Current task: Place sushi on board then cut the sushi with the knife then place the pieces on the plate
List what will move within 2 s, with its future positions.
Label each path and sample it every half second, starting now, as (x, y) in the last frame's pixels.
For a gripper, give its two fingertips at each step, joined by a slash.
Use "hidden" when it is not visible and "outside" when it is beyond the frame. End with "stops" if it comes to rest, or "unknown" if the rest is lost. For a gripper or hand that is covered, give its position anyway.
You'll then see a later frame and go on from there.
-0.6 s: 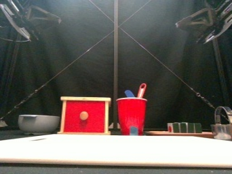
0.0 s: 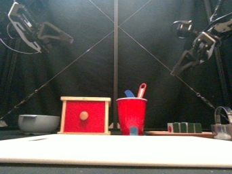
left gripper: (72, 40)/(71, 43) (75, 45)/(74, 48) (75, 48)/(74, 50) (75, 49)/(73, 52) (75, 49)/(73, 52)
right gripper: (172, 74)/(173, 75) (181, 102)/(177, 101) (183, 118)/(177, 116) (185, 127)/(178, 125) (187, 133)/(179, 130)

